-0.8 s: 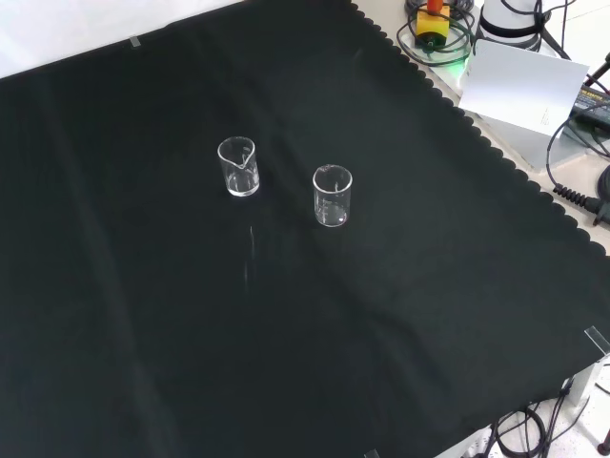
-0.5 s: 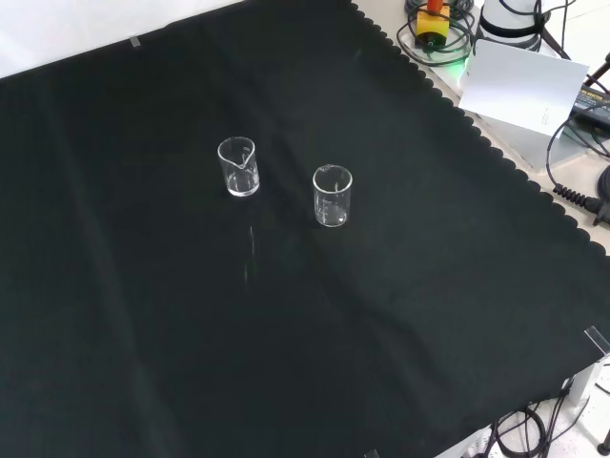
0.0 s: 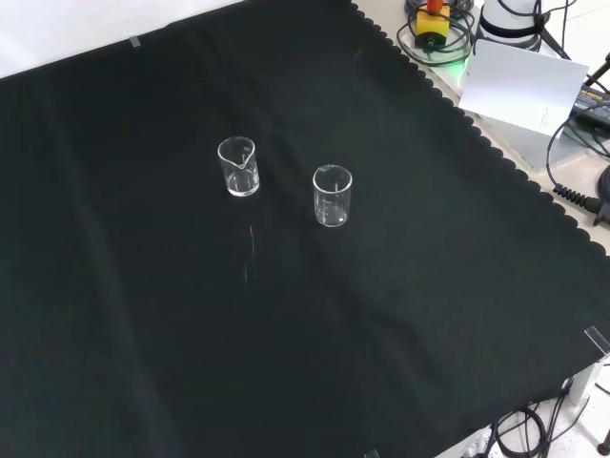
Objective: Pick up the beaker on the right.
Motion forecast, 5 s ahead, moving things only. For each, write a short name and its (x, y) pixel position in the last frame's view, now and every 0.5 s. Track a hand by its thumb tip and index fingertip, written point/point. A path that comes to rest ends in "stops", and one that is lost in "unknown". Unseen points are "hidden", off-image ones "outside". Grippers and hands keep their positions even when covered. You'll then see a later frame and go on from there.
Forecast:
white and black robot hand: outside outside outside outside (282, 79)/(193, 53) (275, 87)/(188, 67) (278, 108)/(193, 100) (279, 125)/(195, 122) (275, 136)/(191, 136) (271, 142)/(189, 143) (272, 151)/(193, 154)

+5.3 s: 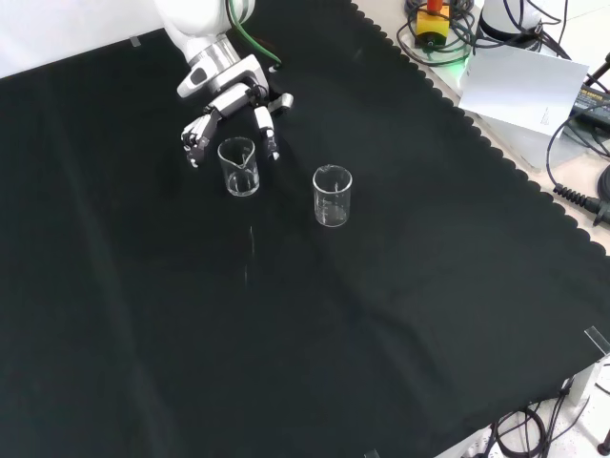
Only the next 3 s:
clear glass beaker: (239, 167) (239, 167) (239, 167) (238, 165) (237, 162) (235, 152) (231, 132)
white and black robot hand: (274, 157)/(195, 161) (273, 163)/(199, 166) (269, 169)/(210, 169) (268, 174)/(217, 175) (263, 169)/(216, 171) (260, 160)/(215, 162) (258, 142)/(208, 141)

